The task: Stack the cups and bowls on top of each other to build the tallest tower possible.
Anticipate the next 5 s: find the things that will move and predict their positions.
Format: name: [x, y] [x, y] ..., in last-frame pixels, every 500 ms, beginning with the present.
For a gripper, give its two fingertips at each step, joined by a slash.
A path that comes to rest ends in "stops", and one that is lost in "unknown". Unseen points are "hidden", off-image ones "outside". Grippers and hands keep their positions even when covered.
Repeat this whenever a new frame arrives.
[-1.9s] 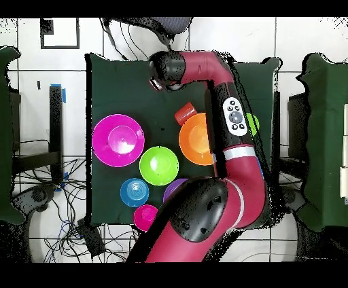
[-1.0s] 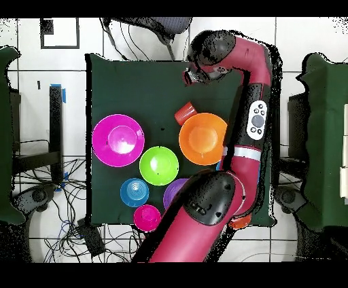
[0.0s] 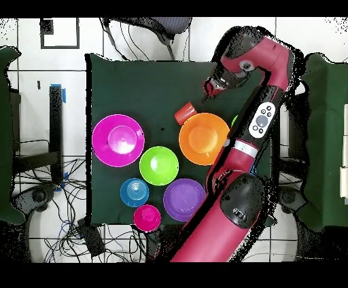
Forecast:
small red cup: [186, 114] [186, 114] [186, 114] [186, 114] [186, 114] [186, 114] [186, 114] [185, 113] [180, 112] [174, 109] [165, 106]
large orange bowl: [205, 139] [205, 139] [205, 139] [205, 139] [205, 139] [205, 142] [202, 151] [200, 154] stops
gripper: [204, 102]/[212, 100] [191, 96]/[198, 94] [181, 93]/[187, 91] [187, 100]/[193, 97] [200, 107]/[206, 102] [208, 115]/[215, 110] [207, 124]/[215, 120] [199, 127]/[207, 123] [193, 117]/[201, 113] [184, 114]/[192, 109] [178, 114]/[186, 109]

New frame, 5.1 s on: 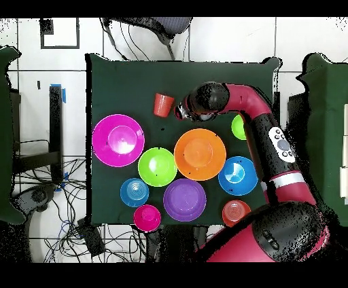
small red cup: [164, 105] [157, 104] [152, 102] hidden hidden hidden [155, 110] [163, 115] [165, 117] stops
gripper: [177, 114]/[185, 110] [168, 118]/[176, 113] [150, 117]/[158, 112] [134, 116]/[143, 112] [125, 116]/[135, 111] [124, 112]/[133, 107] [123, 100]/[132, 95] [131, 85]/[141, 80] [149, 81]/[159, 78] [156, 93]/[166, 90] [159, 101]/[169, 98]

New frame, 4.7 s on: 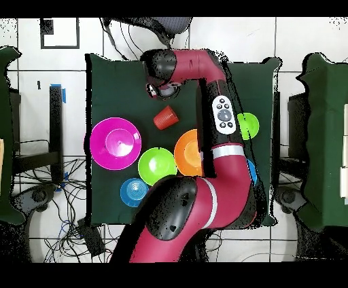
gripper: [158, 97]/[167, 94] [159, 101]/[169, 98] [162, 98]/[171, 94] [165, 98]/[174, 94] [166, 101]/[175, 97] [169, 105]/[179, 101] [169, 107]/[179, 104] [163, 112]/[173, 108] [156, 113]/[165, 110] [156, 115]/[165, 111] [160, 116]/[170, 113]

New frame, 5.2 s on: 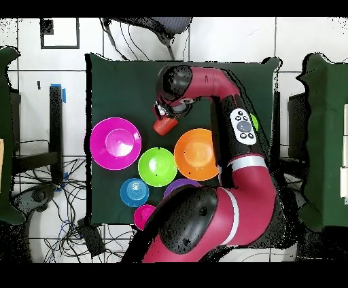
small red cup: [165, 123] [165, 123] [175, 125] [175, 127] [173, 130] [173, 126] [172, 118] hidden hidden [160, 99] [153, 94]
gripper: [162, 118]/[172, 115] [163, 119]/[172, 116] [165, 119]/[165, 119] [165, 121]/[165, 121] [163, 126]/[163, 126] [163, 122]/[163, 122] [161, 112]/[161, 112] [161, 108]/[161, 108] [159, 105]/[159, 105] [152, 102]/[152, 102] [144, 97]/[144, 97]

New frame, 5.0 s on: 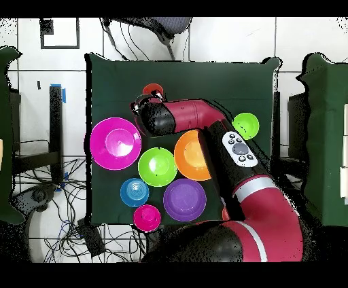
small red cup: [153, 94] [143, 89] [139, 88] [140, 91] [140, 93] [140, 93] [139, 96] [136, 100] [138, 103] [144, 104] [146, 104]
gripper: [144, 97]/[144, 97] [135, 93]/[135, 93] [130, 92]/[130, 92] [132, 95]/[132, 95] [132, 99]/[132, 99] [132, 97]/[132, 97] [131, 100]/[131, 100] [128, 105]/[128, 105] [131, 108]/[131, 108] [136, 109]/[136, 109] [138, 109]/[138, 109]

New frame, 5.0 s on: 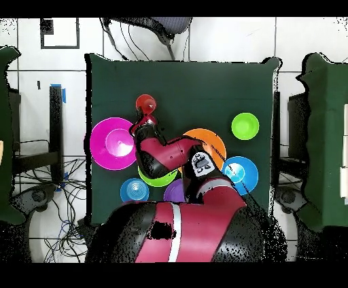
gripper: [138, 110]/[138, 110] [138, 110]/[138, 110] [137, 111]/[139, 109] [135, 113]/[142, 107] [135, 109]/[142, 102] [134, 96]/[141, 89] [132, 86]/[140, 79] [134, 87]/[142, 80] [136, 84]/[145, 77] [145, 81]/[155, 74] [154, 77]/[165, 70]

